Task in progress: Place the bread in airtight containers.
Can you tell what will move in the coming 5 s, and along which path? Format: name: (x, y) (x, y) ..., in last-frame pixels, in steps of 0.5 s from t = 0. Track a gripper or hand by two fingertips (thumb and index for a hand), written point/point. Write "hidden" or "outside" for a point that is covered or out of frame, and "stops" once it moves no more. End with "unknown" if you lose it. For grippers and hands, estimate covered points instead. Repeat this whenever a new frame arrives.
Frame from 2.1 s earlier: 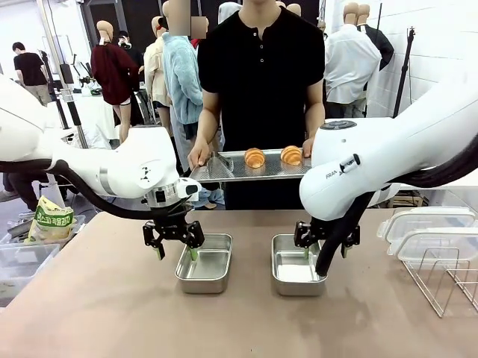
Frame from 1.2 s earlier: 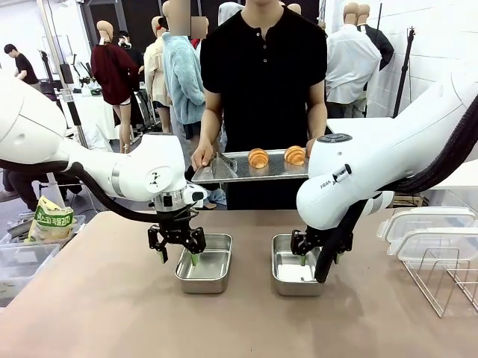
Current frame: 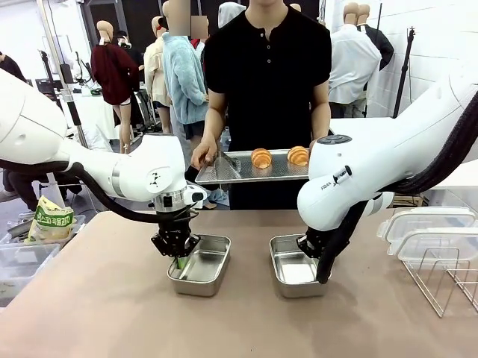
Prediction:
steel container: (199, 266) (199, 260) (194, 232) (187, 207) (187, 209) (187, 209) (187, 209) (187, 209) (187, 209) (187, 209) (189, 215)
steel container: (300, 266) (300, 264) (317, 233) (332, 205) stops
golden croissant: (261, 159) (258, 154) (262, 157) (265, 160) (261, 161) (246, 156) (204, 170) (193, 205) (193, 207) (193, 208) (195, 215)
golden croissant: (298, 156) (296, 153) (299, 154) (302, 154) (298, 155) (295, 155) (292, 157) (293, 154) (291, 150) (288, 147) (288, 145)
flat metal tray: (264, 166) (261, 162) (266, 163) (271, 167) (268, 170) (264, 168) (262, 173) (264, 170) (260, 165) (256, 160) (254, 157)
metal tongs: (226, 164) (222, 158) (220, 151) (240, 142) (243, 149) (231, 144) (196, 145) (192, 164) (206, 160) (219, 155) (229, 153)
hand on the left: (208, 161)/(198, 169) (229, 151)/(209, 158) (223, 139)/(209, 151) (235, 131)/(227, 142) (238, 138)/(230, 149) (229, 134)/(220, 145) (199, 128)/(185, 141) (197, 146)/(180, 153) (206, 146)/(192, 154) (216, 147)/(204, 155) (223, 147)/(213, 156)
hand on the right: (313, 155)/(320, 160) (310, 154)/(317, 157) (313, 155)/(320, 159) (317, 155)/(324, 158) (312, 155)/(320, 159) (308, 155)/(317, 159) (305, 156)/(313, 159) (305, 153)/(313, 156) (304, 150)/(312, 154) stops
robot's left gripper: (182, 269)/(180, 269) (180, 264)/(178, 264) (174, 239)/(173, 239) (165, 216)/(164, 216) stops
robot's right gripper: (319, 266)/(318, 266) (321, 264)/(320, 264) (341, 233)/(340, 233) (355, 209)/(354, 209) stops

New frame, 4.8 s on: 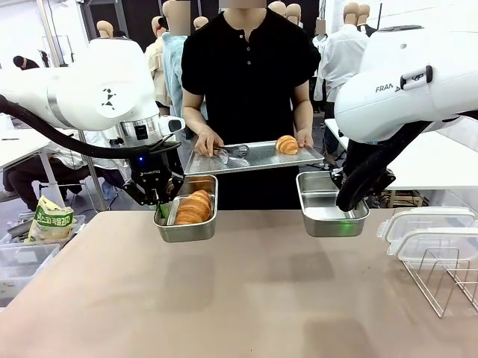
steel container: (187, 209) (190, 223) (193, 238) (196, 253) (195, 257) (193, 262) stops
golden croissant: (193, 210) (196, 224) (199, 239) (202, 254) (201, 258) (199, 263) stops
golden croissant: (287, 145) (291, 146) (295, 147) (299, 148) (299, 148) (299, 148) (298, 148) (298, 148) (298, 150) (297, 149) (295, 142)
flat metal tray: (253, 157) (256, 157) (259, 158) (261, 158) (262, 158) (263, 158) (262, 158) (262, 159) (265, 163) (265, 169) (267, 168)
metal tongs: (228, 153) (231, 153) (234, 153) (237, 153) (237, 153) (238, 153) (238, 153) (237, 153) (251, 136) (267, 133) (272, 133)
hand on the left: (222, 147)/(211, 156) (226, 147)/(215, 156) (230, 146)/(219, 156) (234, 146)/(223, 156) (235, 146)/(223, 156) (235, 146)/(224, 157) (235, 146)/(224, 157) (234, 147)/(223, 157) (246, 129)/(239, 142) (256, 123)/(252, 136) (257, 120)/(254, 134)
hand on the right: (301, 146)/(309, 150) (305, 148)/(313, 151) (309, 149)/(318, 153) (313, 151)/(322, 154) (313, 150)/(322, 154) (313, 149)/(322, 154) (312, 149)/(321, 154) (312, 150)/(321, 154) (312, 151)/(321, 155) (308, 148)/(317, 153) (308, 145)/(317, 149)
robot's left gripper: (165, 217)/(163, 217) (165, 222)/(164, 222) (176, 242)/(175, 243) (178, 259)/(177, 259) (177, 265)/(175, 266) (175, 269)/(173, 269) (182, 267)/(166, 267) (188, 262)/(157, 263) (189, 262)/(157, 264) (189, 262)/(157, 264) (187, 248)/(154, 249)

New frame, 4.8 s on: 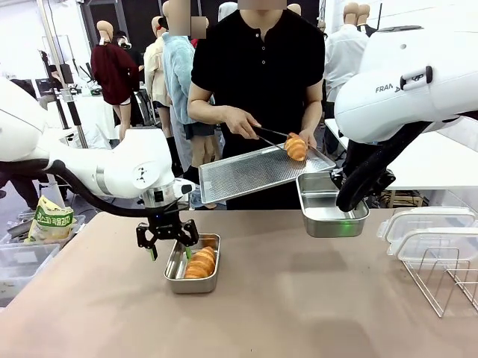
steel container: (332, 204) (332, 204) (332, 204) (332, 204) (332, 204) (332, 204) (331, 209) (328, 229) (324, 260) (324, 266) (325, 272)
golden croissant: (296, 147) (294, 135) (302, 152) (313, 177) (324, 202) (326, 207) (326, 210) (325, 231) (321, 263) (321, 269) (321, 274)
flat metal tray: (264, 172) (272, 160) (271, 157) (267, 156) (264, 155) (249, 157) (247, 157) (253, 155) (259, 155) (260, 153) (262, 152)
metal tongs: (275, 138) (267, 124) (263, 126) (259, 131) (255, 135) (245, 147) (246, 148) (254, 147) (260, 147) stops
hand on the left: (260, 126)/(257, 139) (253, 111)/(249, 128) (248, 114)/(244, 129) (244, 120)/(241, 134) (240, 127)/(237, 139) (230, 143)/(228, 153) (231, 143)/(227, 154) (240, 143)/(235, 152) (243, 144)/(236, 152) (227, 148)/(219, 153) (211, 151)/(202, 154)
hand on the right: (305, 145)/(314, 150) (314, 144)/(322, 147) (314, 144)/(322, 147) (311, 143)/(319, 146) (308, 143)/(316, 146) (294, 144)/(303, 147) (295, 144)/(304, 147) (305, 144)/(314, 148) (311, 147)/(320, 151) (313, 146)/(323, 150) (315, 145)/(325, 150)
robot's left gripper: (189, 259)/(157, 261) (178, 226)/(141, 227) (174, 216)/(135, 216) stops
robot's right gripper: (354, 208)/(353, 208) (354, 208)/(353, 208) (354, 208)/(353, 208) (354, 208)/(353, 208) (354, 208)/(353, 208) (354, 208)/(353, 208) (354, 208)/(353, 208) (351, 234)/(349, 234) (341, 266)/(340, 266) (340, 273)/(339, 273) (344, 275)/(343, 275)

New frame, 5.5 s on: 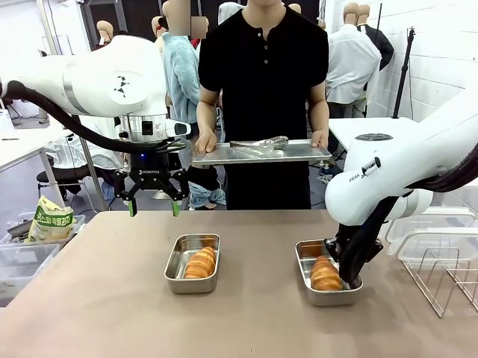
flat metal tray: (261, 152) (272, 148) (298, 139) (355, 130) (388, 139) (394, 153) stops
metal tongs: (260, 145) (267, 141) (290, 134) (344, 127) (379, 136) (385, 151) (387, 154) stops
hand on the left: (209, 151)/(200, 154) (214, 148)/(208, 154) (242, 143)/(235, 152) (317, 143)/(311, 150) (361, 151)/(363, 159) (376, 162)/(378, 169) (352, 180)/(350, 189) (285, 200)/(279, 208) (227, 206)/(221, 214) (220, 207)/(214, 215) (228, 207)/(223, 215)
hand on the right: (314, 145)/(324, 150) (320, 141)/(328, 146) (329, 132)/(337, 136) (342, 119)/(348, 124) (347, 125)/(351, 130) (358, 142)/(366, 145) (365, 135)/(369, 140) (347, 161)/(350, 169) (320, 199)/(328, 205) (319, 206)/(327, 211) (321, 207)/(327, 213)
robot's right gripper: (351, 273)/(342, 273) (360, 271)/(333, 270) (365, 268)/(330, 266) (365, 268)/(330, 266) (365, 266)/(330, 264) (387, 218)/(347, 216) (396, 195)/(355, 193) (399, 192)/(358, 191) (408, 184)/(368, 187) stops

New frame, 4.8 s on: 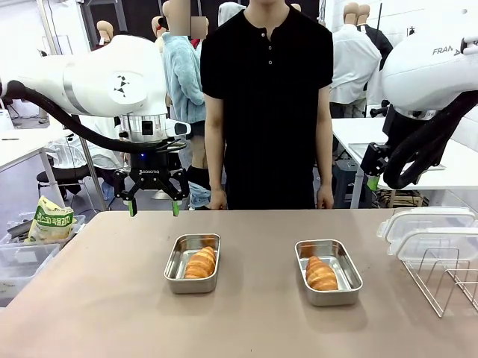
robot's right gripper: (410, 184)/(372, 188) (399, 192)/(362, 197) (401, 193)/(388, 206) (422, 194)/(438, 212) (436, 192)/(464, 213) (435, 192)/(464, 212) (436, 206)/(465, 229) (437, 217)/(466, 244) (442, 221)/(471, 246) (441, 227)/(470, 250) (439, 231)/(467, 255)

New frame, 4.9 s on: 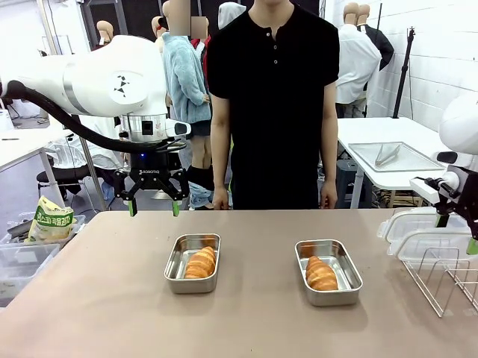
clear plastic lid: (439, 246) (439, 246) (439, 246) (439, 246) (439, 246) (441, 246) (443, 241) (459, 223) (461, 197) (397, 157) (340, 139)
robot's right gripper: (439, 231)/(468, 254) (435, 234)/(463, 257) (432, 235)/(460, 258) (433, 240)/(458, 261) (435, 245)/(446, 255) (436, 244)/(438, 246) (438, 242)/(440, 244) (463, 214)/(466, 216) (469, 195)/(472, 196) (400, 148)/(402, 150) (329, 132)/(331, 134)

